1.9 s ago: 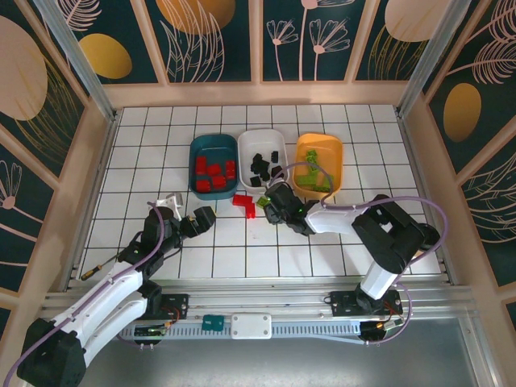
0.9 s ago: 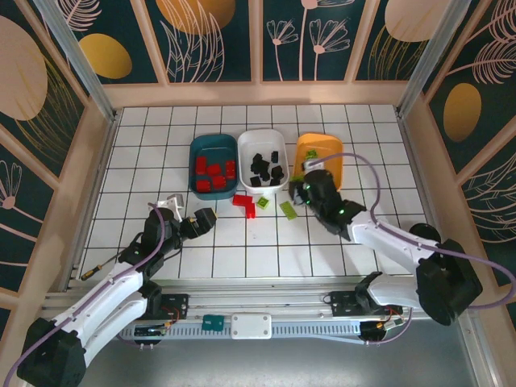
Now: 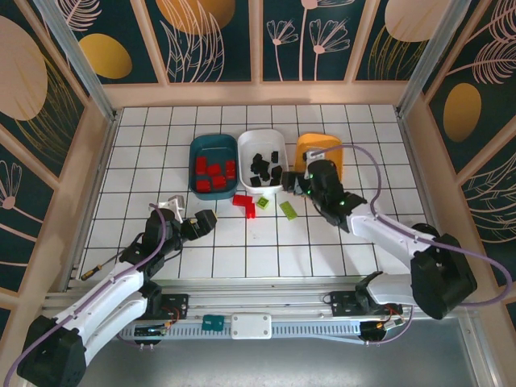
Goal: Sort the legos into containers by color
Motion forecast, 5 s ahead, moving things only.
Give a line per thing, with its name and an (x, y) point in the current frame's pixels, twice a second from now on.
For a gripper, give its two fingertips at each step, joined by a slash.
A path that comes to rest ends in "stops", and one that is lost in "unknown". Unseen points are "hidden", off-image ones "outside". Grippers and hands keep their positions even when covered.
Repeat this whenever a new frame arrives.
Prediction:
long lime green lego brick: (288, 210) (288, 210) hidden (281, 198) (304, 182) stops
red lego brick: (250, 210) (250, 210) (250, 210) (250, 210) (250, 210) (250, 210) hidden hidden (224, 182) hidden (216, 173)
robot's left gripper: (193, 222)/(213, 214) (196, 223)/(215, 216) (196, 224)/(216, 217) (196, 223)/(216, 216) (198, 224)/(217, 217) (218, 218)/(238, 217) (239, 214)/(258, 216) (242, 214)/(250, 215) (212, 181)/(219, 179) (204, 166)/(216, 161) (197, 172)/(218, 164)
robot's right gripper: (287, 173)/(306, 173) (280, 214)/(298, 210) (282, 212)/(290, 210) (280, 202)/(287, 201) (314, 170)/(324, 172) (301, 171)/(320, 174) (300, 180)/(319, 182) (300, 182)/(319, 184) (283, 205)/(302, 203) (270, 221)/(289, 217) (259, 207)/(279, 206)

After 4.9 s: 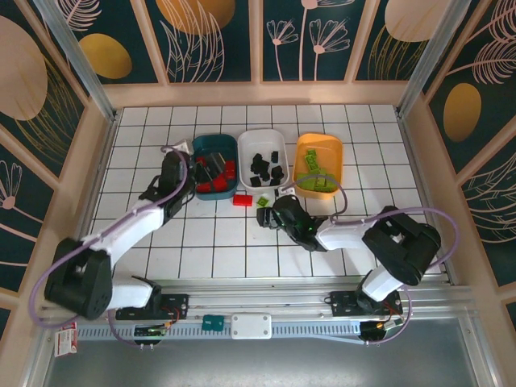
small square lime green lego: (263, 202) hidden hidden hidden hidden hidden (302, 166) stops
red rectangular lego brick: (243, 200) (243, 200) (243, 200) (243, 200) (243, 200) (243, 200) (243, 200) (241, 204) (232, 223) (229, 232) (225, 238)
robot's left gripper: (198, 167)/(218, 158) (190, 193)/(211, 183) (190, 198)/(210, 189) (192, 209)/(211, 200) (191, 210)/(211, 201) (190, 211)/(210, 203) stops
robot's right gripper: (262, 211)/(281, 209) (256, 199)/(273, 202) (268, 205)/(276, 207) (294, 192)/(301, 193) (309, 168)/(317, 170) (278, 167)/(297, 168) (251, 217)/(269, 213) (229, 199)/(246, 193) (222, 221)/(237, 214) (222, 233)/(239, 220) (223, 248)/(232, 235)

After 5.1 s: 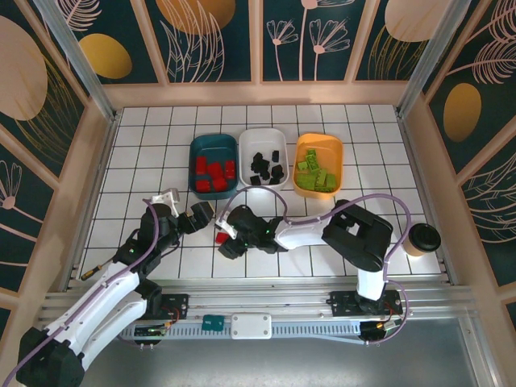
red rectangular lego brick: (224, 239) (219, 218) (214, 198) (212, 186) stops
robot's left gripper: (188, 213)/(209, 206) (174, 205)/(196, 195) (166, 205)/(188, 195) (162, 201)/(183, 189) (145, 183)/(173, 170) (135, 182)/(164, 174) stops
robot's right gripper: (223, 247)/(232, 235) (223, 231)/(229, 225) (208, 174)/(216, 170) (216, 176)/(236, 164) (280, 191)/(305, 184) (308, 182)/(336, 183) (355, 173)/(383, 184) (352, 184)/(380, 190) (355, 173)/(382, 179) stops

